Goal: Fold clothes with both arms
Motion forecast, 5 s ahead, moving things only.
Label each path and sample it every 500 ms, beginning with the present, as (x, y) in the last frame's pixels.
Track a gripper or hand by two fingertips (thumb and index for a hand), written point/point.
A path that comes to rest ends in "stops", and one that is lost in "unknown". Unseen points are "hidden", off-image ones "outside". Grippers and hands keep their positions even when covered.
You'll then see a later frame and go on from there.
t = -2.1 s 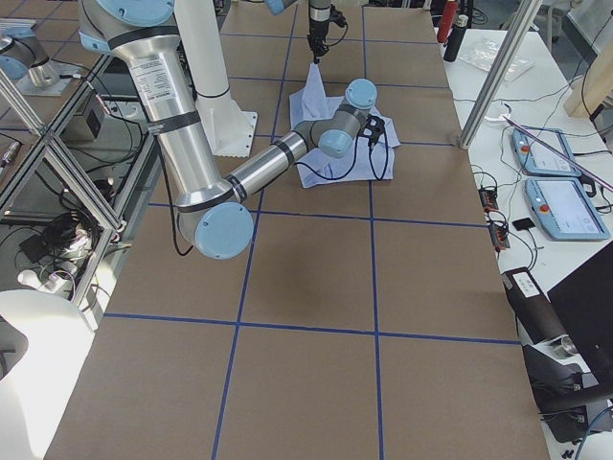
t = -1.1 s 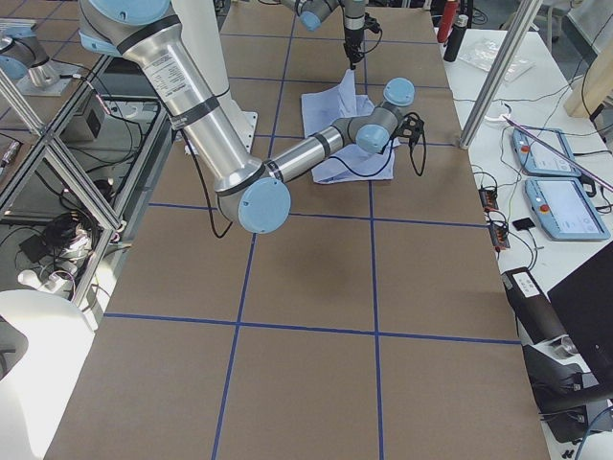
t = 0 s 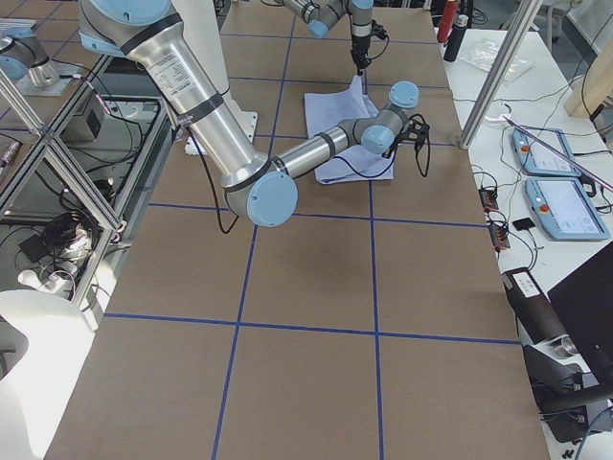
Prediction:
light blue shirt: (350, 136) (350, 137) (350, 138) (350, 138) (350, 138) (350, 138) (350, 138) (346, 140) (321, 153) (300, 164) (296, 165)
robot's left gripper: (360, 75)/(360, 75) (359, 73)/(362, 75) (361, 58)/(371, 66) (361, 54)/(370, 62) (360, 52)/(369, 61) stops
robot's right gripper: (388, 155)/(388, 156) (389, 155)/(388, 158) (388, 143)/(381, 163) (349, 155)/(344, 175) (333, 165)/(328, 184) (328, 169)/(324, 183) (324, 176)/(324, 177) (310, 177)/(310, 177) (279, 175)/(279, 176) (237, 179)/(237, 179) (240, 167)/(238, 174)

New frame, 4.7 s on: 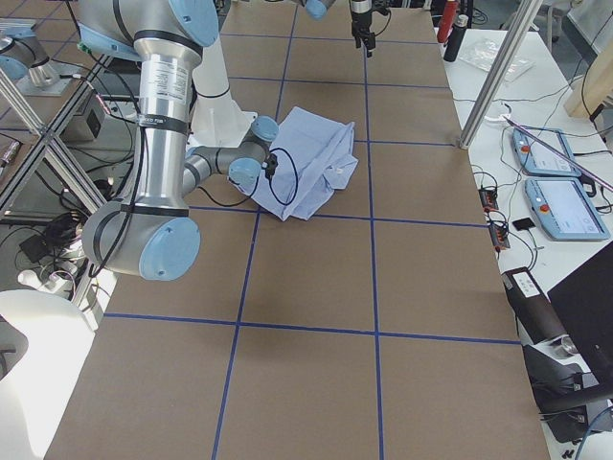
light blue shirt: (296, 165) (295, 165) (295, 165) (295, 165) (295, 165) (295, 165) (296, 164) (299, 162) (301, 160) (308, 156) (324, 149)
robot's left gripper: (359, 49)/(369, 57) (356, 51)/(365, 60) (337, 71)/(344, 80) (311, 89)/(321, 96) (302, 97)/(312, 104) (294, 103)/(302, 111) (293, 106)/(301, 114) (295, 110)/(300, 114) (298, 109)/(299, 109) (323, 99)/(324, 99) (360, 100)/(360, 100)
robot's right gripper: (232, 179)/(232, 180) (250, 156)/(247, 169) (291, 127)/(285, 150) (308, 118)/(303, 142) (310, 117)/(305, 141) (310, 117)/(306, 141) (312, 115)/(307, 139) (312, 115)/(307, 139) (313, 116)/(308, 140) (315, 116)/(310, 140) (318, 114)/(313, 138)

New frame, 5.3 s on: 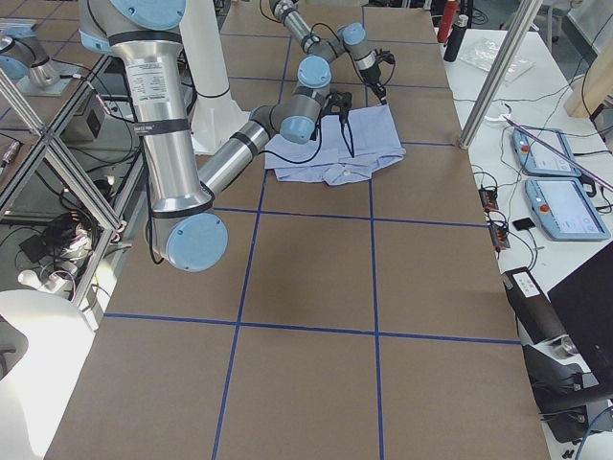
light blue shirt: (335, 145) (342, 144) (345, 144) stops
robot's left gripper: (381, 104)/(381, 104) (398, 108)/(398, 109) (405, 108)/(405, 108) (407, 106)/(409, 108) (404, 90)/(411, 94) (378, 62)/(383, 69) (366, 54)/(370, 60) stops
robot's right gripper: (319, 112)/(314, 136) (321, 109)/(316, 134) (322, 108)/(318, 133) (324, 111)/(320, 136) (337, 112)/(335, 136) (342, 115)/(342, 133) (344, 130)/(347, 144) (339, 139)/(343, 151) (335, 146)/(340, 156) (336, 147)/(341, 157) (339, 150)/(344, 159)

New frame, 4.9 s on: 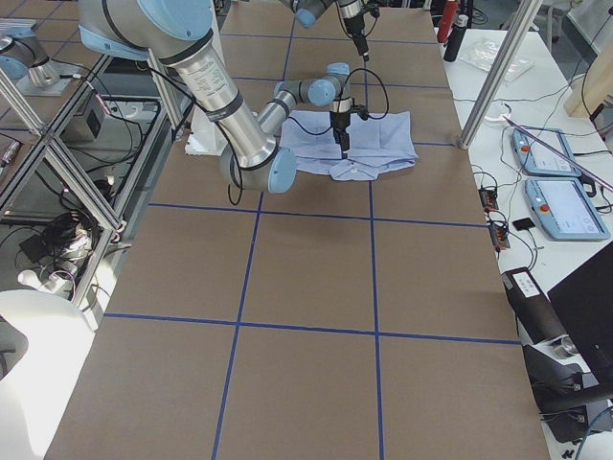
robot's left gripper: (362, 56)/(367, 62) (360, 57)/(365, 63) (360, 58)/(365, 63) (345, 68)/(350, 72) (314, 92)/(319, 98) (296, 105)/(300, 112) (292, 109)/(296, 116) stops
robot's right gripper: (338, 149)/(344, 159) (340, 161)/(346, 169) (342, 167)/(349, 177) (336, 140)/(342, 152) (328, 123)/(331, 138) (320, 116)/(321, 134) (316, 114)/(317, 132) stops

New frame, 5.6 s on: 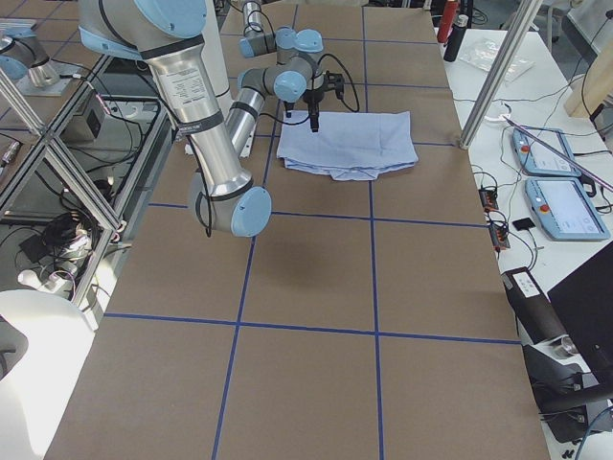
white chair: (34, 374) (34, 374) (34, 374) (34, 374) (34, 374) (34, 374) (34, 374) (34, 374) (35, 370) (59, 313) (73, 289)
human hand: outside outside outside outside outside outside outside outside (56, 284)/(70, 286) (74, 232)/(87, 234) (90, 212)/(102, 214)
robot's right gripper: (314, 113)/(315, 131) (313, 114)/(313, 132) (301, 120)/(296, 138) (298, 134)/(288, 151) (293, 147)/(283, 162) (292, 150)/(282, 165) (293, 147)/(283, 162) (296, 150)/(286, 164) stops

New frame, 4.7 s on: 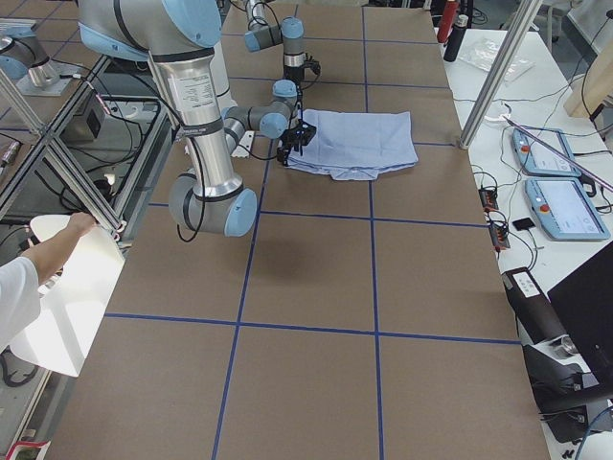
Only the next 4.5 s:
light blue shirt: (349, 144) (349, 144) (349, 143) (350, 143) (351, 143) (352, 143) (354, 142) (340, 140) (325, 137) (311, 135)
white chair: (67, 295) (76, 286) stops
human hand: (80, 216)/(93, 218) (94, 210)/(106, 211) outside outside outside outside outside outside outside outside
robot's left gripper: (297, 110)/(297, 110) (297, 109)/(297, 109) (297, 108)/(297, 108) (297, 106)/(297, 107) (298, 106)/(298, 106) (299, 106)/(299, 106) (300, 104)/(300, 104) (292, 99)/(292, 99) (267, 88)/(267, 88) (261, 77)/(261, 77)
robot's right gripper: (296, 152)/(286, 166) (296, 152)/(285, 166) (293, 150)/(283, 164) (292, 152)/(282, 166) (293, 155)/(284, 166) (292, 157)/(290, 159) (293, 151)/(293, 152) (286, 142)/(286, 143) (269, 124)/(268, 125) (260, 119)/(259, 120)

